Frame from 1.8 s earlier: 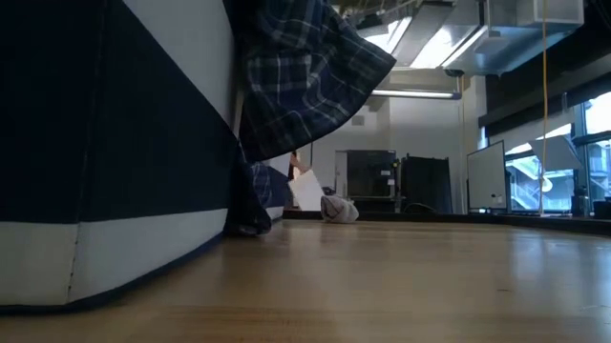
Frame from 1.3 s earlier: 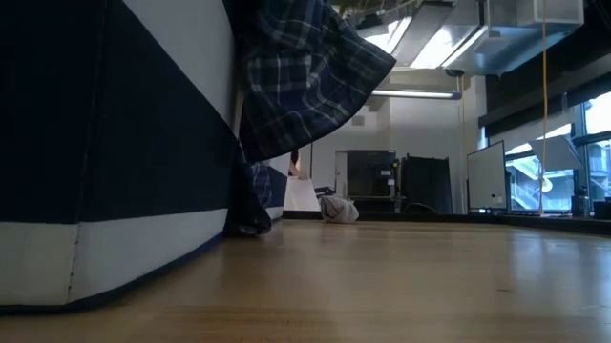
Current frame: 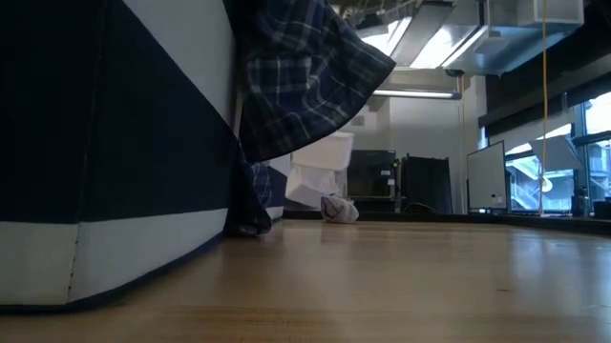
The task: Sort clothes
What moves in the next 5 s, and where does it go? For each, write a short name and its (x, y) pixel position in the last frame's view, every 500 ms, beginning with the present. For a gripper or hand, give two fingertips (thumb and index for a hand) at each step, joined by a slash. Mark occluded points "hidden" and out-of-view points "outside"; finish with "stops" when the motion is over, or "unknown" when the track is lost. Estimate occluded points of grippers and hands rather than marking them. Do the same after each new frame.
blue plaid garment: (298, 88) (294, 91) (297, 98) (299, 99) (300, 99) (300, 100) (300, 100) (300, 100) (300, 100) (300, 100) (307, 95)
white plastic bin: (323, 152) (352, 174) (390, 185) (449, 186) (542, 183) (609, 181) hidden hidden hidden hidden hidden
hand on the left: outside (345, 146)/(344, 153) (389, 152)/(388, 161) (456, 149)/(454, 156) (519, 132)/(516, 141) outside outside outside outside outside outside
hand on the right: outside (385, 173)/(384, 179) (414, 166)/(412, 173) (475, 167)/(470, 173) (552, 154)/(546, 162) outside outside outside outside outside outside

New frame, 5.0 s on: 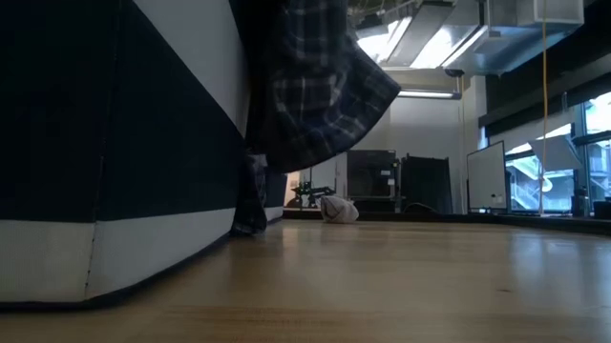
blue plaid garment: (307, 95) (305, 91) (300, 81) (298, 81) (291, 80) (275, 80) (268, 76) stops
left gripper: outside outside outside outside (361, 171)/(368, 164) (306, 155)/(314, 148) outside outside outside outside outside

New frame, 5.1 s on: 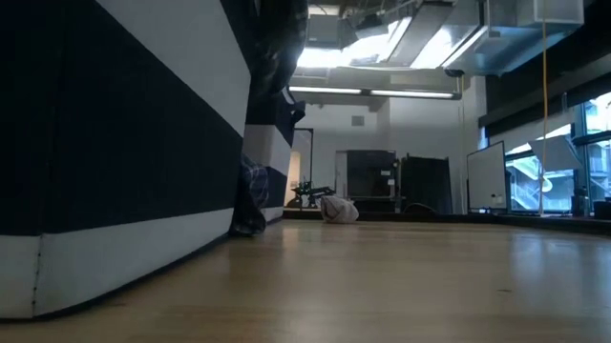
blue plaid garment: (265, 76) (261, 69) (256, 62) (252, 36) (267, 19) (268, 23) (269, 28) hidden hidden hidden hidden
hand on the left: outside outside outside outside outside outside outside outside outside (372, 207)/(374, 213) (306, 193)/(303, 197)
hand on the right: outside outside outside outside outside outside outside outside outside (468, 196)/(467, 203) (409, 175)/(408, 181)

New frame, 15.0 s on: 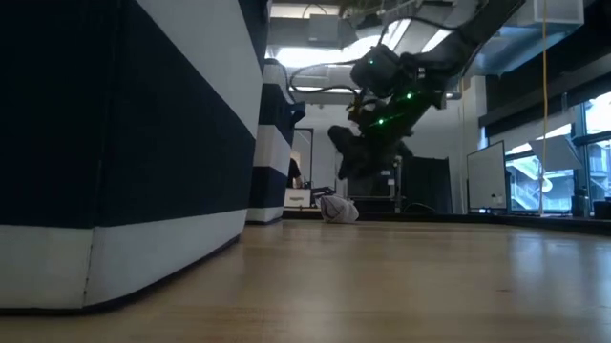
light grey sock: (339, 210) (343, 212) (342, 212) (327, 116) (313, 19) hidden hidden hidden hidden hidden hidden
right gripper: (339, 179)/(348, 180) (337, 207)/(346, 207) (340, 212)/(345, 211) (324, 112)/(329, 112) (307, 13)/(313, 14) (278, 43)/(284, 43) (294, 51)/(301, 51) (381, 29)/(387, 29) (433, 20)/(440, 20) stops

